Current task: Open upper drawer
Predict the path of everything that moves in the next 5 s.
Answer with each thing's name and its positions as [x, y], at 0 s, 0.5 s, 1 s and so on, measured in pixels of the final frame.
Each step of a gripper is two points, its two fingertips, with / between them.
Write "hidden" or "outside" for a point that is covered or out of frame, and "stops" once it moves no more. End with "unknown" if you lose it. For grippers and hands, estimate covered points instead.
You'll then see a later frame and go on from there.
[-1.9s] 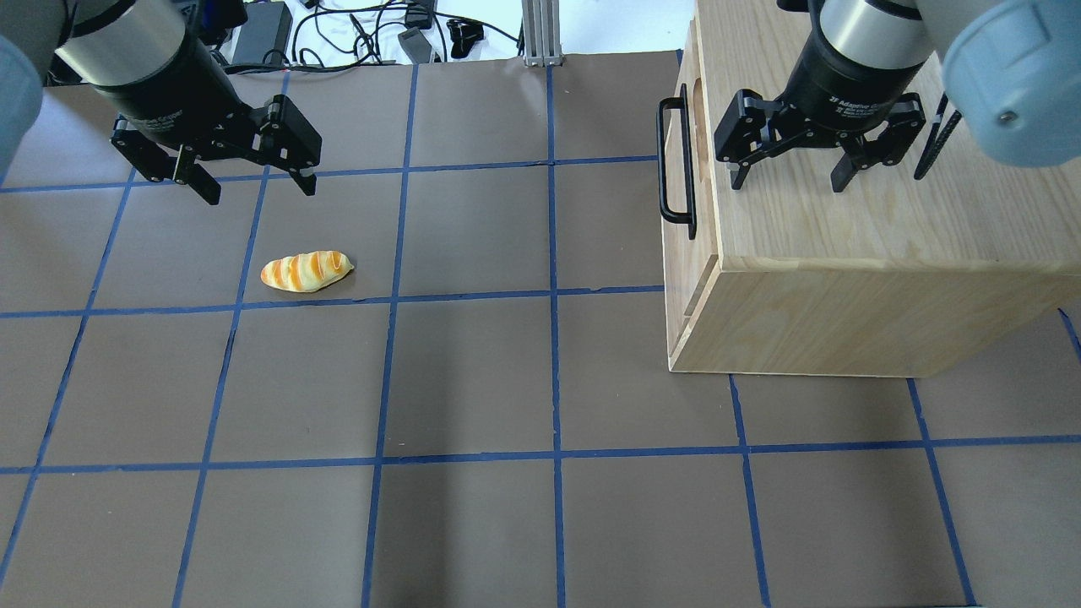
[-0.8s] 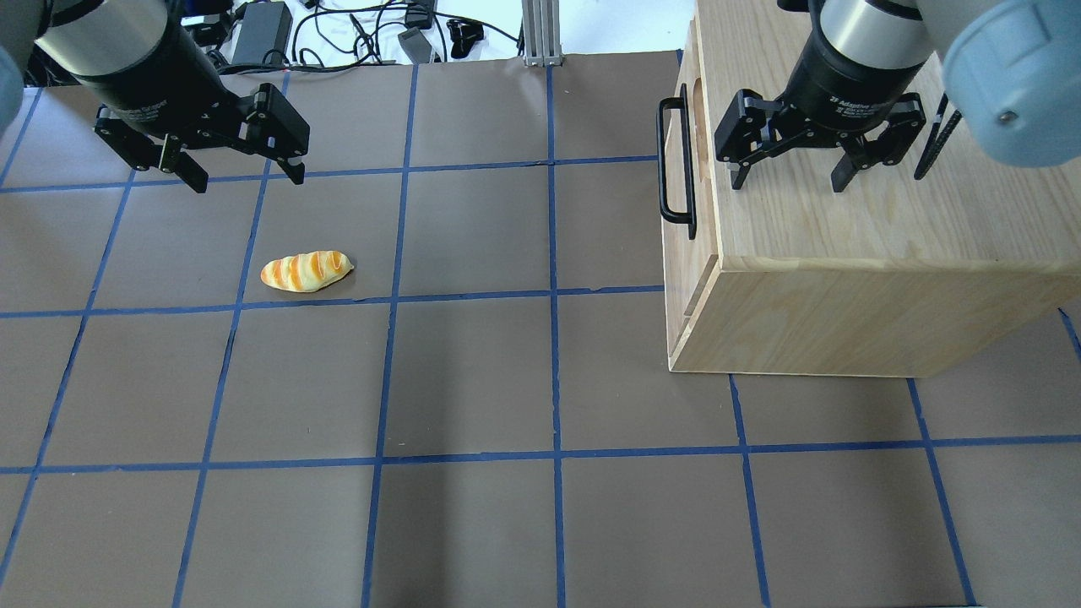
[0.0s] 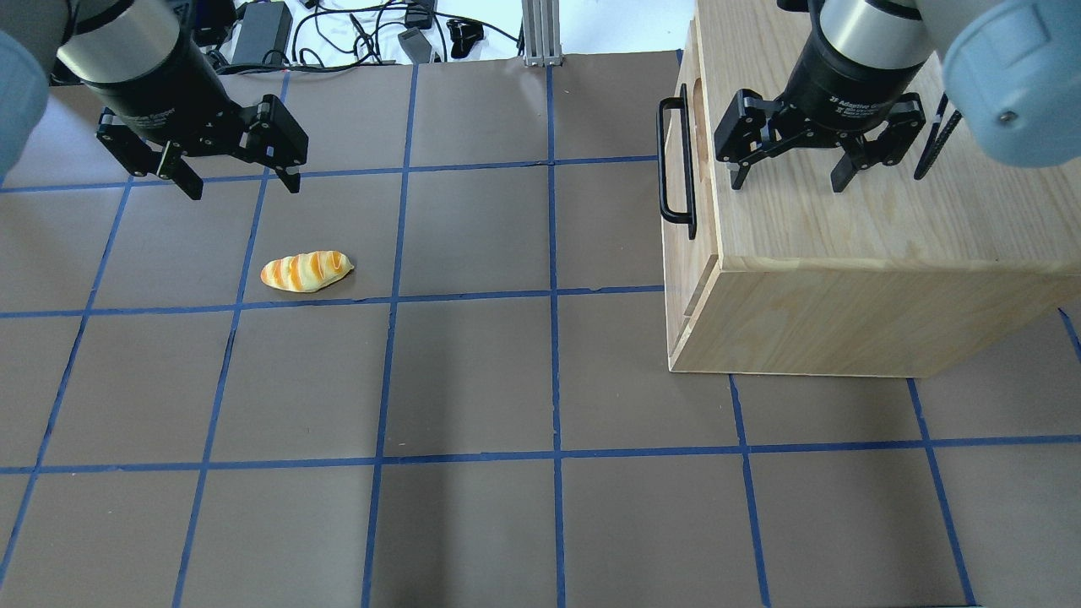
robot's left gripper: [203, 191]/[293, 184] [271, 169]/[354, 157] [346, 155]/[424, 138] [409, 143]/[483, 120] [466, 137]/[537, 109] [519, 153]/[590, 125] [554, 163]/[625, 138] [580, 170]/[651, 145] [591, 180]/[661, 156] [597, 187]/[668, 164] [598, 189]/[668, 166]

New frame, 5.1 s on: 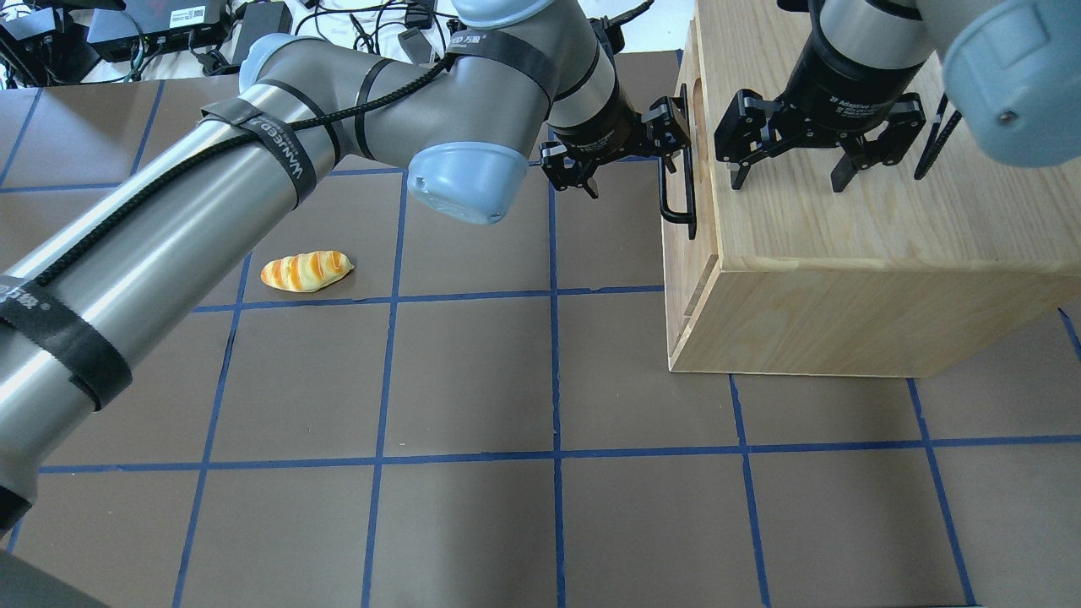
wooden drawer with black handle: [780, 171] [774, 171] [763, 171] [756, 171] [747, 171] [732, 171] [708, 170] [681, 169] [653, 169] [638, 169] [630, 169]
robot's left gripper: [597, 190]/[668, 167] [591, 190]/[661, 169] [576, 182]/[646, 164] [567, 180]/[638, 163] [558, 176]/[628, 160] [544, 171]/[615, 155] [519, 167]/[589, 150] [491, 157]/[560, 140] [467, 148]/[535, 130] [452, 146]/[520, 127] [439, 145]/[507, 127]

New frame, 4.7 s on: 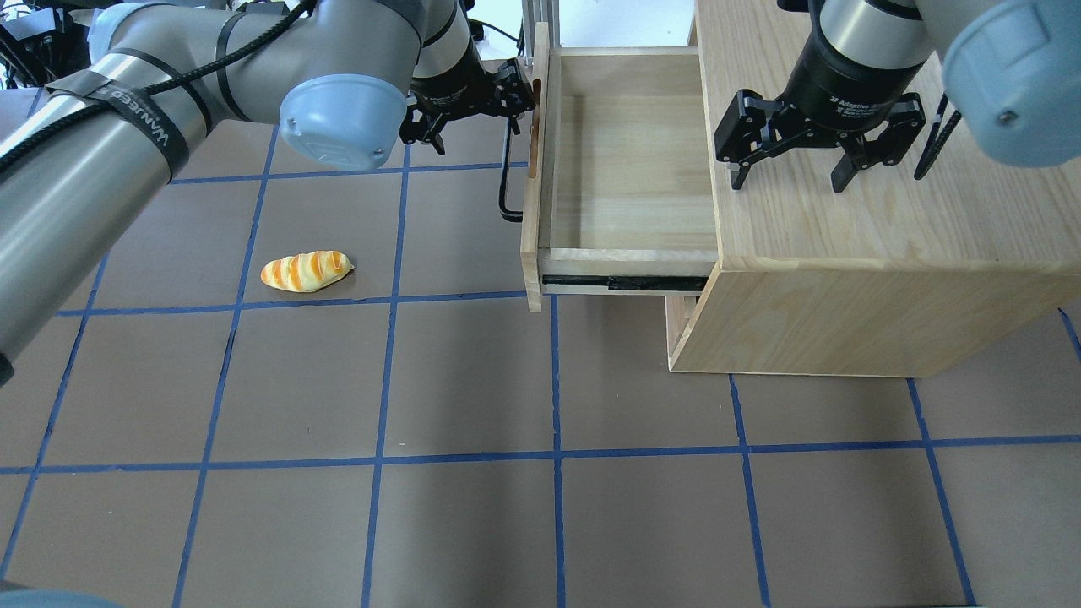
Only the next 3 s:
robot's left gripper: [444, 146]/[512, 127] [436, 147]/[505, 129] [408, 142]/[482, 123] [298, 117]/[377, 103] [203, 127]/[290, 124] [178, 147]/[264, 144] [191, 148]/[274, 146]

